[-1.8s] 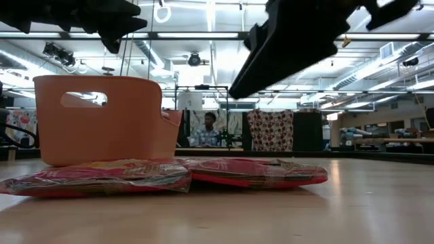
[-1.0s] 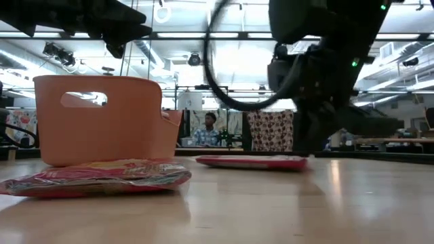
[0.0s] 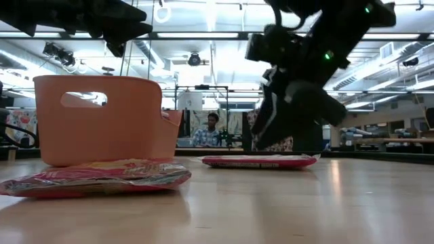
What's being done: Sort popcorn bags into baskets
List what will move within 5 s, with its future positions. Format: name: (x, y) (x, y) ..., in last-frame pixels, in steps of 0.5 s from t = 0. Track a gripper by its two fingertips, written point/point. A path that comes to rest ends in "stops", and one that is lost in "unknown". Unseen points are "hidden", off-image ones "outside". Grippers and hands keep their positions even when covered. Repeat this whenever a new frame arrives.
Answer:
red popcorn bag: (258, 161) (261, 161) (250, 155) (231, 108) (184, 75) (146, 64) (123, 96) (121, 109) (124, 115) stops
red popcorn bag: (95, 178) (95, 178) (95, 178) (95, 178) (95, 178) (95, 178) (95, 178) (95, 178) (95, 178) (95, 178) (198, 168)
robot's left gripper: (152, 28)/(147, 17) (152, 28)/(147, 17) (152, 28)/(147, 18) (152, 29)/(147, 18) outside outside outside outside outside outside outside
robot's right gripper: (259, 145)/(254, 131) (273, 166)/(268, 154) (270, 158)/(270, 157) (248, 100)/(248, 100) (208, 64)/(208, 64) (170, 60)/(170, 59) (151, 85)/(150, 85) (161, 102)/(159, 94) (179, 69)/(173, 68) (126, 106)/(125, 107) (235, 168)/(224, 157)

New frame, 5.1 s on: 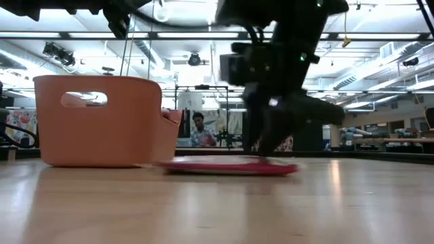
red popcorn bag: (224, 165) (245, 163) (244, 162) (241, 160) (231, 118) (223, 87) (194, 53) (145, 70) (124, 93) (123, 105) (123, 105)
robot's left gripper: outside (151, 3)/outside (151, 3)/outside (151, 3)/outside (151, 7)/outside (167, 46)/(161, 34) outside outside outside outside (121, 14)/outside
robot's right gripper: (258, 157)/(247, 147) (278, 136)/(265, 126) (292, 169)/(276, 154) (277, 175)/(276, 174) (257, 104)/(257, 104) (246, 74)/(246, 74) (216, 42)/(216, 42) (174, 44)/(174, 44) (145, 96)/(145, 93) (188, 88)/(188, 84) (222, 72)/(224, 69)

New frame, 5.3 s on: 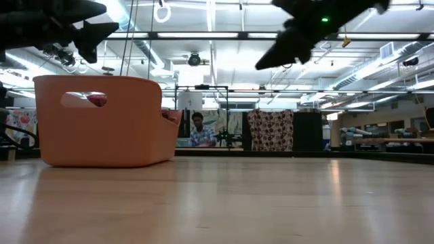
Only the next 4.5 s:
robot's left gripper: (119, 26)/(108, 10) (119, 38)/(110, 23) (119, 37)/(111, 23) (121, 48)/(113, 35) (119, 69)/(111, 59) stops
robot's right gripper: (254, 68)/(256, 66) (297, 79)/(298, 79) (320, 85)/(320, 87) (334, 88)/(334, 92) (343, 77)/(340, 81) (339, 74)/(337, 79) stops

